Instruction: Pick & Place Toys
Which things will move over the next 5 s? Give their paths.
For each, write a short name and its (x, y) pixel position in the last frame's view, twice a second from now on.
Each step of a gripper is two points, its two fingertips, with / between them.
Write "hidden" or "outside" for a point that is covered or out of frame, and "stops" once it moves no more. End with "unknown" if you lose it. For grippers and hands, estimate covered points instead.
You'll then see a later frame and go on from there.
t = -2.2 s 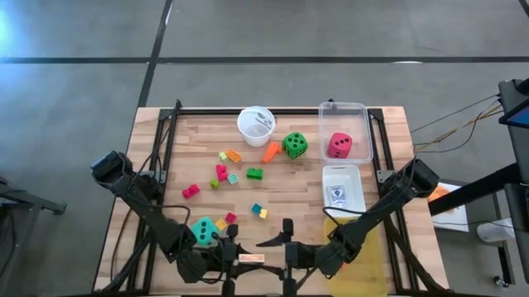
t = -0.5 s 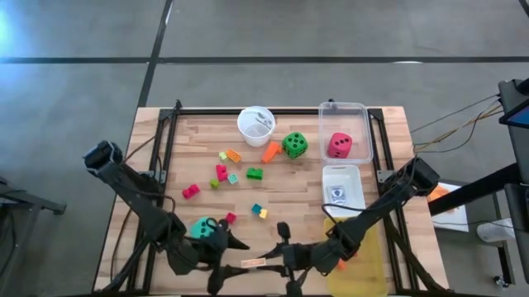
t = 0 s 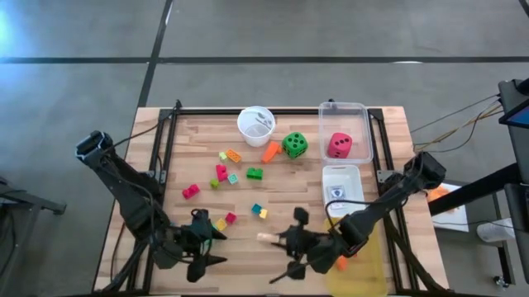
orange card deck: (269, 238) (303, 203) hidden hidden hidden hidden hidden hidden (341, 200) stops
robot's left gripper: (227, 239)/(227, 260) (218, 233)/(216, 255) (218, 211)/(217, 233) (218, 205)/(216, 227) stops
robot's right gripper: (273, 242)/(274, 239) (305, 206)/(307, 203) (332, 189)/(335, 187) (339, 187)/(342, 185) (338, 190)/(341, 188) (337, 188)/(340, 187) (335, 189)/(337, 187) (334, 190)/(336, 188) (329, 198)/(338, 190) stops

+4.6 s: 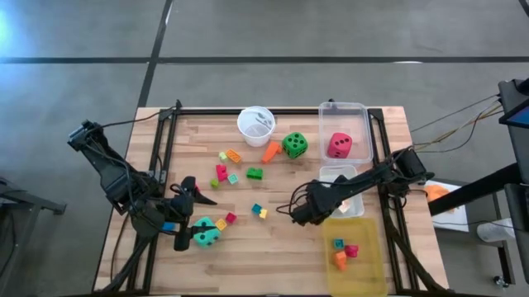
robot's left gripper: (218, 204)/(217, 227) (218, 204)/(217, 227) (222, 217)/(218, 239) (236, 211)/(236, 226) (230, 214)/(227, 232) (222, 212)/(218, 232) (216, 196)/(214, 215) stops
robot's right gripper: (327, 201)/(337, 192) (329, 201)/(339, 191) (318, 215)/(326, 203) (303, 238)/(309, 223) (273, 228)/(280, 214) (264, 216)/(268, 203) (258, 216)/(262, 203) (260, 219)/(264, 206) (260, 218)/(264, 206) (261, 215)/(264, 207) (265, 215)/(268, 208)

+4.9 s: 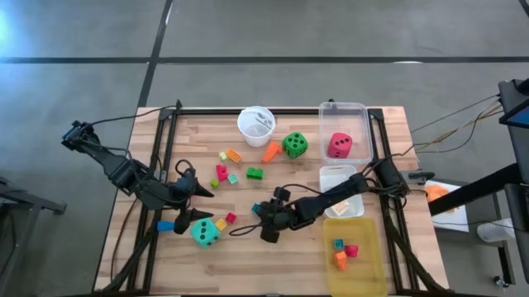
robot's right gripper: (262, 215)/(264, 209) (278, 228)/(280, 221) (323, 254)/(324, 246) (348, 271)/(351, 264) (342, 279)/(345, 272) (343, 277)/(346, 270) (343, 277)/(346, 270) (344, 284)/(352, 268) (346, 282)/(354, 265) (302, 248)/(311, 229) (265, 214)/(275, 199)

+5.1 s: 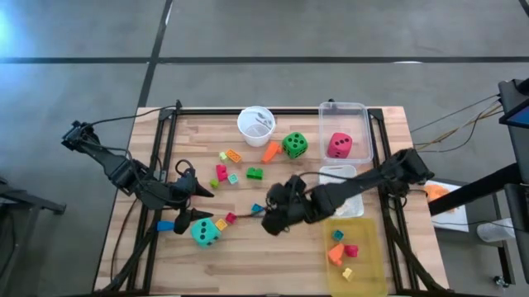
robot's left gripper: (214, 197)/(213, 215) (214, 196)/(213, 215) (214, 196)/(213, 215) (214, 196)/(214, 215) (214, 196)/(214, 215) (214, 196)/(214, 215) (214, 196)/(214, 215) (214, 196)/(214, 215) (214, 196)/(214, 215) (225, 198)/(224, 217) (227, 192)/(228, 211)
robot's right gripper: (264, 208)/(274, 193) (256, 201)/(266, 187) (248, 207)/(257, 192) (252, 212)/(260, 197) (253, 215)/(261, 201) (256, 211)/(259, 206) (263, 213)/(266, 207) (292, 230)/(294, 223) (334, 249)/(338, 242) (353, 266)/(356, 259) (354, 272)/(357, 265)

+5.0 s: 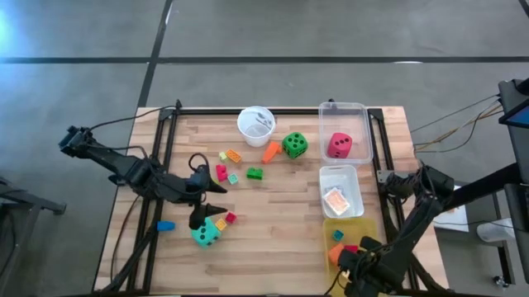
small teal block: hidden hidden hidden hidden hidden (351, 270) hidden hidden (364, 257) stops
robot's left gripper: (227, 192)/(228, 211) (227, 193)/(227, 211) (227, 193)/(227, 211) (227, 193)/(227, 211) (227, 193)/(227, 211) (227, 193)/(227, 211) (227, 193)/(227, 211) (227, 193)/(228, 211) (228, 192)/(226, 212) (219, 192)/(218, 211) (217, 192)/(216, 210)
robot's right gripper: (354, 272)/(357, 265) (358, 268)/(361, 261) (356, 270)/(359, 263) (355, 275)/(360, 264) (353, 278)/(361, 261) (354, 273)/(365, 258) (354, 269)/(365, 254) (343, 271)/(353, 253) (309, 211)/(320, 195) (284, 162)/(296, 148) (279, 148)/(292, 137)

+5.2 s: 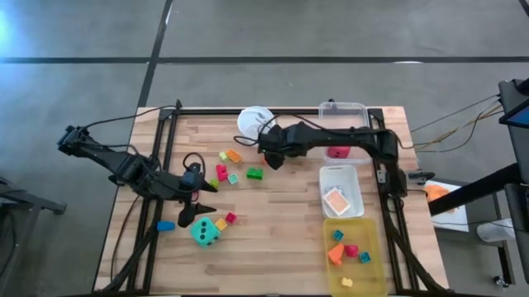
large green die: hidden hidden hidden hidden hidden hidden (294, 144) (306, 138) (327, 129) (336, 124) hidden
robot's right gripper: (280, 150)/(292, 138) (283, 149)/(294, 138) (290, 148)/(301, 137) (293, 151)/(303, 140) (295, 151)/(300, 145) (294, 152)/(300, 146) (292, 152)/(296, 145) (295, 140)/(300, 134) (321, 132)/(328, 126) (328, 125)/(336, 122) (330, 118)/(338, 115)

